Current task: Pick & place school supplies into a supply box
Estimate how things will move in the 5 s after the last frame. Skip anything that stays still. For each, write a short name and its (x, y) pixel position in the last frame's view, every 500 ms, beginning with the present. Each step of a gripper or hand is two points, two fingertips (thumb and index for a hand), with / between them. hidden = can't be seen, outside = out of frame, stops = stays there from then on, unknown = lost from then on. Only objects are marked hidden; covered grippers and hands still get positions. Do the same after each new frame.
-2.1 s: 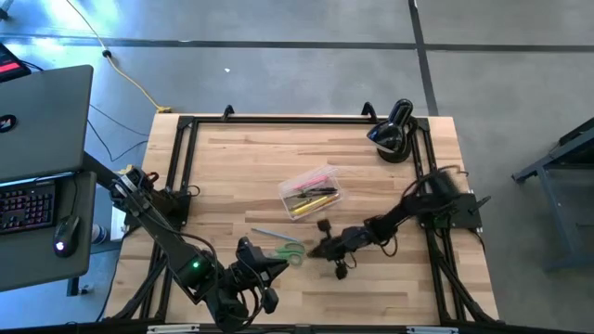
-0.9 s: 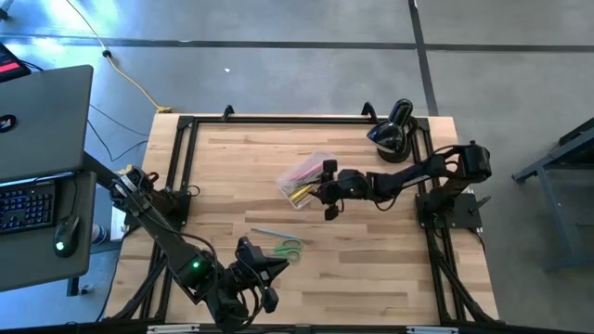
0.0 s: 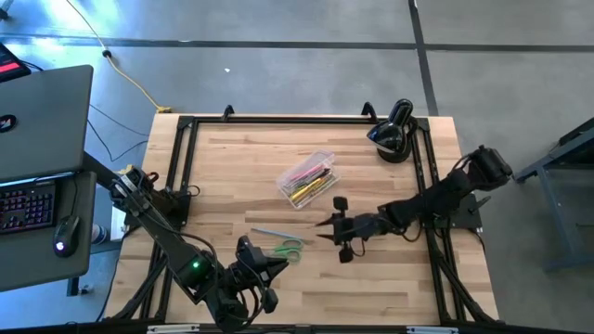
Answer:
light blue pen: (280, 236) (280, 236) (280, 236) (280, 236) (280, 236) (274, 239) (273, 239) (282, 231) (318, 207) (335, 195) (320, 192)
green scissors: (281, 251) (281, 251) (281, 251) (279, 252) (278, 253) (269, 257) (266, 258) (265, 258) (265, 258) (265, 258) hidden
robot's left gripper: (287, 259)/(289, 263) (287, 261)/(289, 265) (287, 262)/(289, 267) (287, 263)/(289, 267) (287, 263)/(289, 267) (287, 263)/(289, 267) (287, 264)/(289, 268) (287, 269)/(289, 273) (289, 272)/(291, 276) (291, 261)/(293, 265) (296, 259)/(298, 263)
robot's right gripper: (317, 235)/(316, 227) (307, 246)/(307, 239) (300, 241)/(301, 234) (301, 244)/(302, 238) (298, 243)/(298, 236) (279, 244)/(280, 238) (277, 235)/(277, 233) (280, 238)/(280, 237) (327, 204)/(327, 203) (337, 197)/(337, 197) (319, 190)/(319, 190)

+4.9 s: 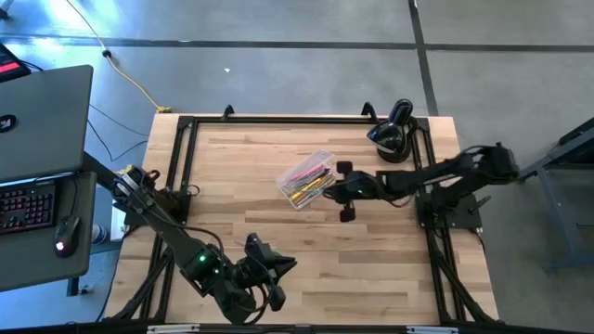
clear plastic supply box: (308, 179) (309, 184) (309, 188) stops
light blue pen: (321, 191) (316, 193) (312, 194) stops
robot's right gripper: (325, 191)/(325, 191) (313, 184)/(313, 182) (316, 192)/(316, 186) (318, 202)/(318, 196) (312, 252)/(311, 245) (285, 263)/(286, 256) (281, 254)/(283, 248) (277, 255)/(279, 249) (277, 257)/(279, 251) (287, 256)/(287, 256) (295, 260)/(295, 260)

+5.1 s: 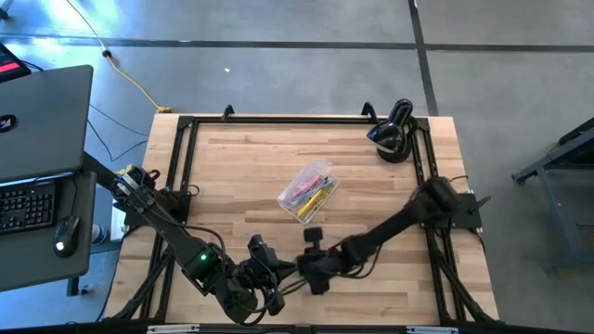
clear plastic supply box: (308, 191) (308, 191) (308, 191) (308, 191) (298, 194) (291, 196) stops
light blue pen: (309, 192) (309, 192) (309, 192) (309, 192) (299, 195) (292, 197) (292, 197) (292, 197) hidden hidden hidden
green scissors: hidden (335, 225) (330, 209) (325, 192) (309, 194) (300, 194) stops
robot's left gripper: (296, 264)/(298, 268) (297, 265)/(299, 269) (297, 258)/(299, 263) (297, 259)/(299, 263) (296, 261)/(298, 265) (296, 262)/(297, 267) (296, 263)/(297, 267) (290, 230)/(291, 230) (292, 178)/(292, 178) (299, 193)/(299, 194) (298, 203)/(299, 204)
robot's right gripper: (299, 258)/(299, 258) (336, 218)/(336, 218) (349, 191)/(349, 191) (331, 185)/(331, 185) (309, 187)/(309, 187) (307, 179)/(307, 175) (321, 189)/(321, 184) (334, 201)/(334, 195) (363, 209)/(364, 203) (370, 217)/(371, 211) (368, 222)/(369, 216)

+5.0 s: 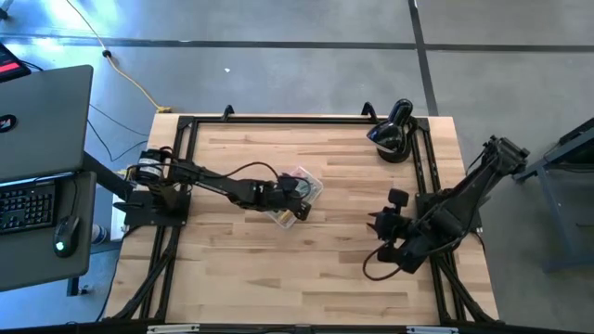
robot's left gripper: (298, 203)/(299, 204) (302, 206)/(303, 206) (303, 206)/(303, 206) (303, 206)/(303, 206) (302, 205)/(303, 205) (300, 189)/(301, 189) (281, 182)/(282, 182) (240, 179)/(241, 180) (242, 210)/(242, 212) (239, 215)/(239, 216) (240, 215)/(240, 217)
robot's right gripper: (368, 222)/(369, 216) (350, 228)/(352, 223) (331, 219)/(332, 219) (309, 217)/(309, 217) (304, 208)/(304, 208) (304, 207)/(304, 207) (312, 229)/(312, 229) (366, 212)/(366, 212) (377, 219)/(377, 219) (375, 206)/(375, 206) (376, 193)/(376, 193)

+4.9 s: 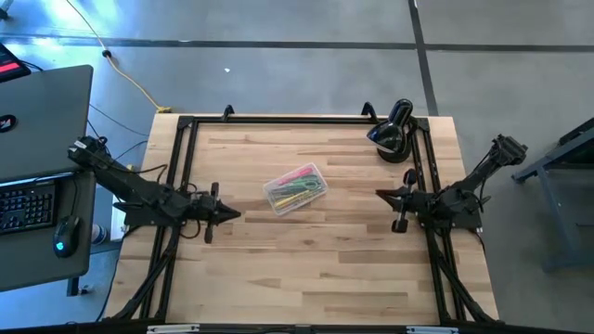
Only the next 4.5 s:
gloved human hand: outside outside outside outside outside outside (44, 244)/(57, 231) (46, 233)/(60, 219) stops

